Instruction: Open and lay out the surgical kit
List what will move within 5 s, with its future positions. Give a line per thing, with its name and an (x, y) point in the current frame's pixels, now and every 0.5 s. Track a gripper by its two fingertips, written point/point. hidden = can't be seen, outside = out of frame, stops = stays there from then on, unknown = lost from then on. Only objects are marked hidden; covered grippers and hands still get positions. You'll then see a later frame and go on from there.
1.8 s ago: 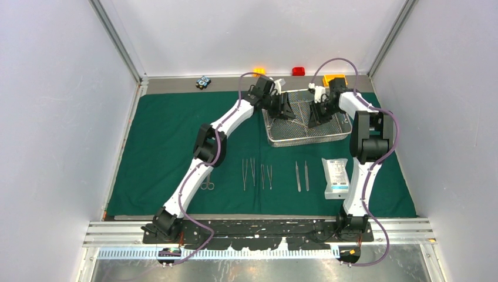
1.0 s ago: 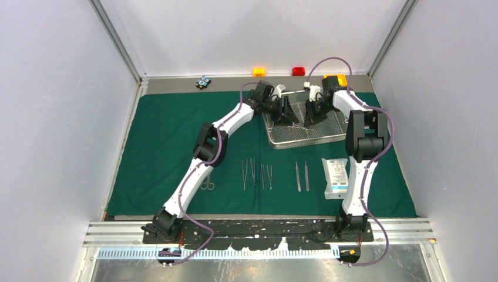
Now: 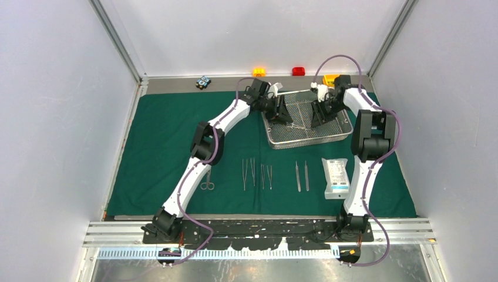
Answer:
robot's right gripper: (312, 127)/(316, 125) (306, 130)/(309, 127) (308, 128)/(309, 128) (308, 127)/(308, 127) (308, 127)/(308, 127) (308, 129)/(308, 129) (308, 127)/(308, 127) (306, 129)/(309, 127) (304, 132)/(308, 129) stops

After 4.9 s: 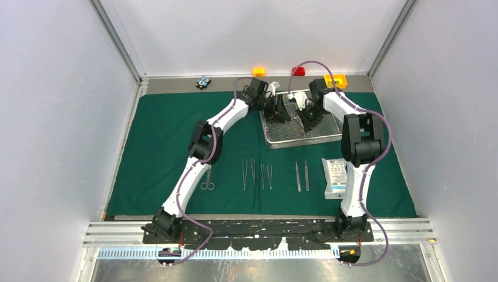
robot's left gripper: (285, 121)/(290, 119) (285, 121)/(290, 118) (286, 120)/(291, 116) (289, 120)/(294, 116) (289, 120)/(294, 116) (291, 121)/(296, 117) (295, 120)/(300, 117) (297, 120)/(301, 116) (297, 120)/(301, 116) (289, 117)/(294, 114) (284, 117)/(289, 116)
robot's right gripper: (306, 131)/(307, 131) (306, 131)/(307, 131) (306, 129)/(306, 129) (304, 128)/(307, 126) (304, 129)/(308, 128) (305, 128)/(305, 128) (304, 128)/(304, 128) (301, 128)/(301, 128) (301, 127)/(301, 127) (303, 128)/(306, 127) (296, 131)/(300, 129)

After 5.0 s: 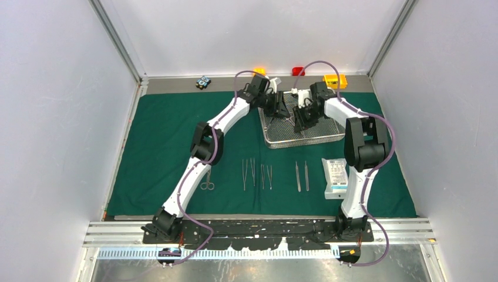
robot's right gripper: (296, 131)/(299, 130) (299, 130)/(299, 130) (298, 130)/(300, 129) (298, 127)/(301, 126) (299, 121)/(304, 119) (298, 124)/(303, 122) (299, 124)/(299, 124) stops

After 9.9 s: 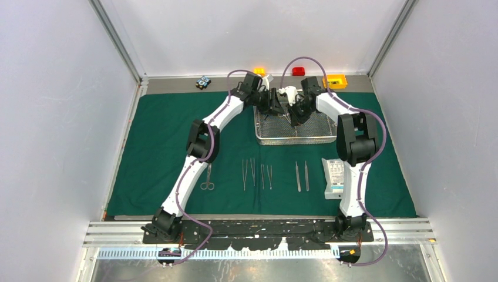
ring-handled steel forceps: (288, 118) (287, 117) (286, 116) (286, 115) (286, 114) (287, 114) (287, 114) (290, 114) (294, 114) (296, 115) (298, 116)
robot's right gripper: (292, 126)/(292, 126) (291, 125)/(291, 125) (289, 123)/(291, 122) (289, 119)/(289, 119) (292, 118)/(292, 118) (294, 119)/(296, 118) (290, 122)/(294, 120) (291, 122)/(292, 121) (296, 118)/(296, 118) (300, 112)/(300, 112) (303, 113)/(309, 111)

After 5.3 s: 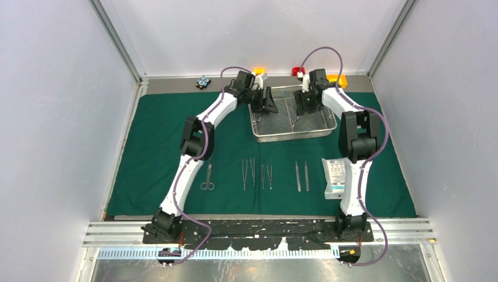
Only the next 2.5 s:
ring-handled steel forceps: (297, 118) (294, 115) (291, 114) (288, 113) (286, 113) (283, 113)
robot's left gripper: (269, 112)/(277, 111) (266, 102)/(279, 101) (262, 100)/(275, 102) (250, 110)/(263, 114) (246, 109)/(260, 115) (244, 113)/(258, 119)
robot's right gripper: (298, 114)/(309, 112) (293, 112)/(304, 110) (290, 108)/(297, 107) (288, 104)/(290, 104) (285, 105)/(290, 105) (285, 108)/(289, 107)

